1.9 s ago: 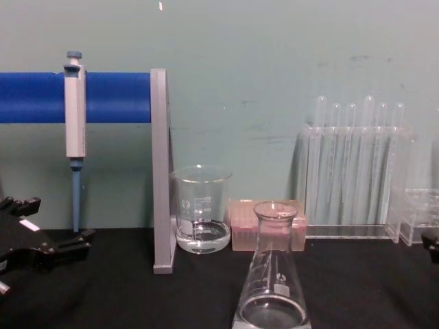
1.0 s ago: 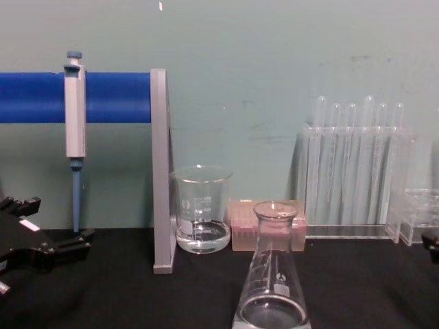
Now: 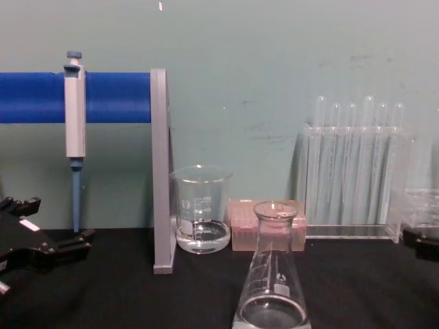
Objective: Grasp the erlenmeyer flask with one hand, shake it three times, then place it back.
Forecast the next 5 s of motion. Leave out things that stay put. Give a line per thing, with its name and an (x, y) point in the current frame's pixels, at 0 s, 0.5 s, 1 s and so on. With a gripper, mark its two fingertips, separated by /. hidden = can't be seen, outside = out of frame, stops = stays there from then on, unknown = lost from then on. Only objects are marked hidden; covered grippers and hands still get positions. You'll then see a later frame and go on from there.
robot's right gripper: (408, 234)/outside (390, 242)/(434, 218) (349, 263)/(392, 235) (311, 271)/(352, 238) (281, 263)/(323, 229) (256, 254)/(299, 222) (241, 247)/(283, 217) (234, 246)/(277, 217) (234, 244)/(277, 215) (238, 241)/(272, 218) (246, 235)/(265, 222)

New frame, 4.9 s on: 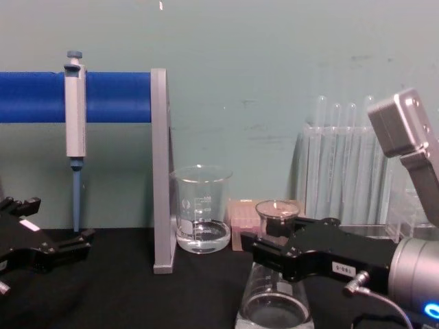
glass erlenmeyer flask: (275, 277) (275, 272) (278, 246) (284, 205) (289, 178) (288, 176) (282, 185) (261, 199) (227, 224) (207, 246) (204, 255)
robot's right gripper: (245, 236)/(265, 222) (246, 234)/(265, 222) (248, 201)/(268, 190) (257, 153)/(278, 144) (264, 121)/(286, 114) (264, 125)/(285, 118) (256, 133)/(278, 125) (230, 146)/(252, 136) (188, 165)/(210, 152) (161, 185)/(184, 168) (156, 197)/(178, 177)

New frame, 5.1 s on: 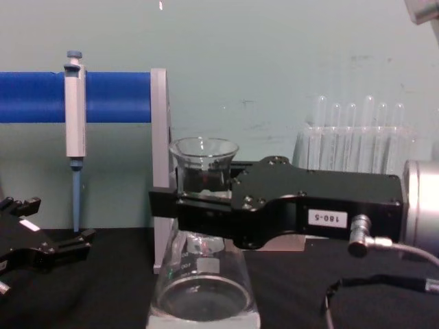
glass erlenmeyer flask: (204, 256) (229, 226) (263, 199) (302, 183) (338, 177) (349, 176) (326, 183) (284, 199) (246, 237) (222, 268) (220, 273)
robot's right gripper: (157, 195)/(179, 175) (184, 172)/(206, 157) (234, 144)/(255, 134) (277, 130)/(298, 122) (319, 128)/(340, 120) (331, 128)/(352, 121) (306, 132)/(327, 124) (253, 147)/(274, 137) (206, 179)/(227, 164) (176, 205)/(196, 184) (165, 217)/(186, 193)

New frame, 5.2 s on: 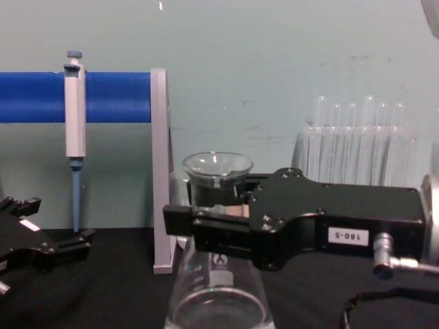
glass erlenmeyer flask: (219, 275) (249, 233) (286, 205) (318, 191) (341, 186) (340, 188) (330, 192) (301, 202) (284, 219) (279, 243) (276, 261)
robot's right gripper: (170, 212)/(190, 190) (210, 175)/(230, 160) (255, 151)/(275, 140) (295, 141)/(316, 132) (316, 139)/(337, 131) (317, 140)/(337, 132) (305, 143)/(326, 135) (270, 152)/(290, 143) (255, 167)/(276, 157) (248, 197)/(268, 185) (247, 212)/(267, 200)

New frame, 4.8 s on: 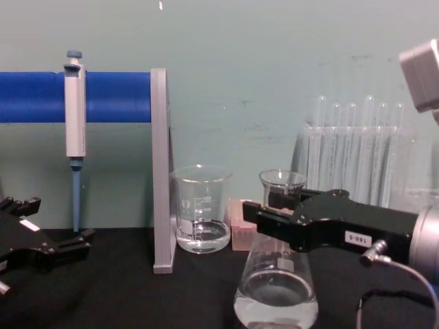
glass erlenmeyer flask: (277, 257) (275, 268) (273, 277) (274, 279) (275, 282) stops
robot's right gripper: (247, 206)/(267, 194) (246, 221)/(266, 209) (243, 231)/(262, 219) (245, 238)/(264, 226) (245, 239)/(264, 226) (240, 240)/(267, 222) (233, 246)/(275, 218) (247, 253)/(288, 224) (295, 267)/(333, 236) (331, 257)/(370, 227) (354, 209)/(401, 189)

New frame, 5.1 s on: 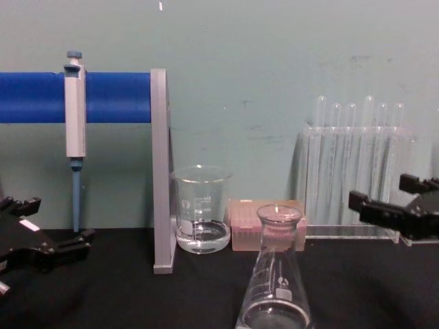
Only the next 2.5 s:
robot's right gripper: (353, 197)/(403, 180) (337, 191)/(390, 178) (326, 240)/(376, 225) (327, 258)/(377, 242) stops

